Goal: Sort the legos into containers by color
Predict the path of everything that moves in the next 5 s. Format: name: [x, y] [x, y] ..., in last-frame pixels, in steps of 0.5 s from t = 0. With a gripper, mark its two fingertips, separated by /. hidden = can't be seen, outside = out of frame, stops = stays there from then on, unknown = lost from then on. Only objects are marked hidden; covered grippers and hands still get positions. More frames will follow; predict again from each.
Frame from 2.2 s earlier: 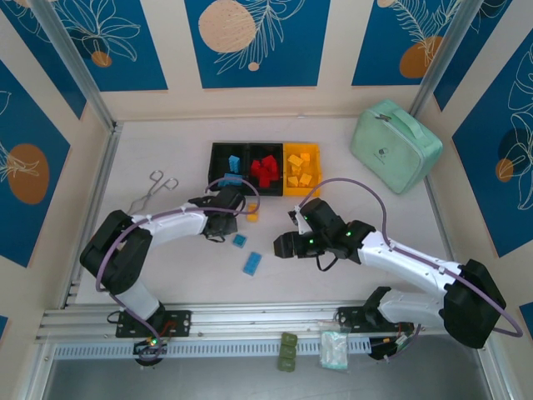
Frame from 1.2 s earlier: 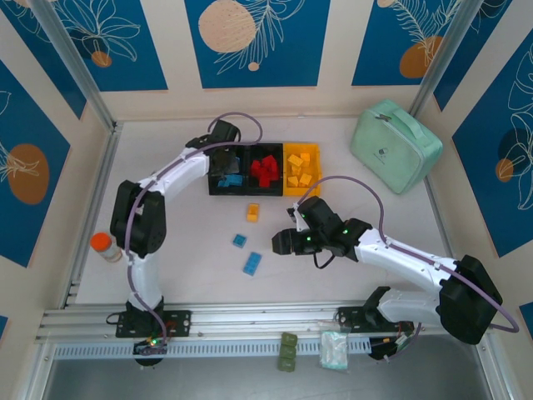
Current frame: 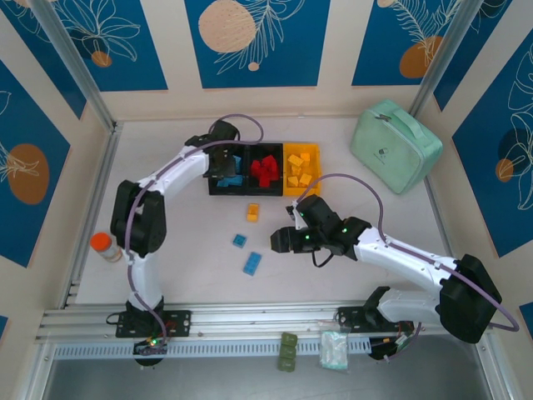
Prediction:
small square blue lego: [239, 241] [239, 241] [239, 241] [239, 241] [238, 240] hidden hidden [233, 182] [232, 183] hidden hidden
robot's left gripper: [215, 172]/[229, 172] [226, 203]/[243, 205] [233, 230]/[252, 236] [234, 236]/[247, 240] [236, 236]/[242, 238] [228, 196]/[235, 198] [224, 170]/[230, 171] [222, 169]/[233, 171] [217, 167]/[232, 169] [221, 195]/[238, 197] [235, 213]/[255, 216]
robot's right gripper: [273, 244]/[288, 243] [278, 247]/[294, 245] [280, 253]/[296, 251] [280, 253]/[295, 251] [279, 253]/[295, 251] [278, 251]/[293, 249] [273, 247]/[289, 246] [273, 246]/[288, 245] [272, 247]/[288, 245] [282, 240]/[299, 240] [292, 234]/[309, 236]

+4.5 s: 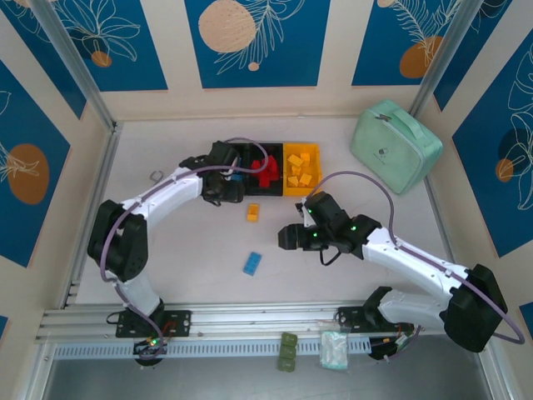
yellow lego brick: [252, 212] hidden hidden hidden [266, 191] hidden hidden hidden hidden [310, 177] [310, 177]
robot's left gripper: [221, 195]/[237, 196] [234, 213]/[255, 216] [245, 215]/[255, 217] [249, 210]/[256, 211] [273, 188]/[281, 189] [297, 176]/[304, 177] [306, 173]/[313, 173] [303, 172]/[316, 174] [286, 178]/[300, 181] [256, 210]/[271, 215] [240, 250]/[259, 255]
robot's right gripper: [282, 240]/[299, 240] [292, 234]/[309, 235] [295, 236]/[313, 238] [298, 236]/[315, 239] [317, 226]/[333, 232] [328, 227]/[343, 237] [330, 227]/[344, 237] [329, 229]/[343, 239] [320, 233]/[334, 241] [305, 240]/[319, 242] [296, 253]/[310, 253]

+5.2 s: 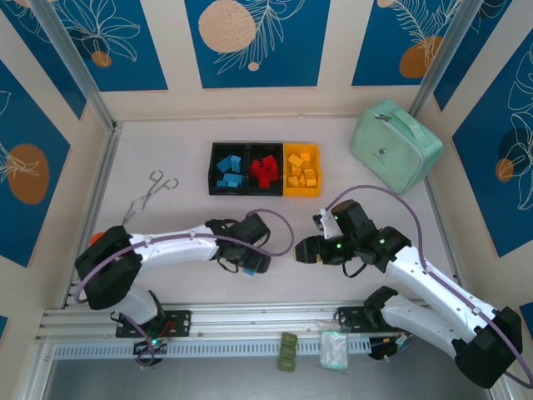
long blue lego brick: [252, 263] hidden hidden hidden hidden [225, 176] stops
robot's left gripper: [245, 258]/[263, 264] [245, 261]/[252, 264] [234, 230]/[240, 231] [226, 186]/[233, 186] [226, 172]/[233, 173] [219, 171]/[234, 173] [207, 171]/[232, 172] [184, 186]/[214, 187] [149, 199]/[180, 199] [152, 193]/[181, 192] [153, 190]/[182, 189]
robot's right gripper: [296, 255]/[311, 256] [296, 256]/[311, 257] [292, 249]/[307, 250] [284, 231]/[300, 233] [284, 230]/[300, 233] [283, 229]/[299, 232] [281, 219]/[305, 224] [303, 185]/[331, 190] [345, 186]/[376, 189] [343, 192]/[372, 194] [343, 187]/[371, 188]

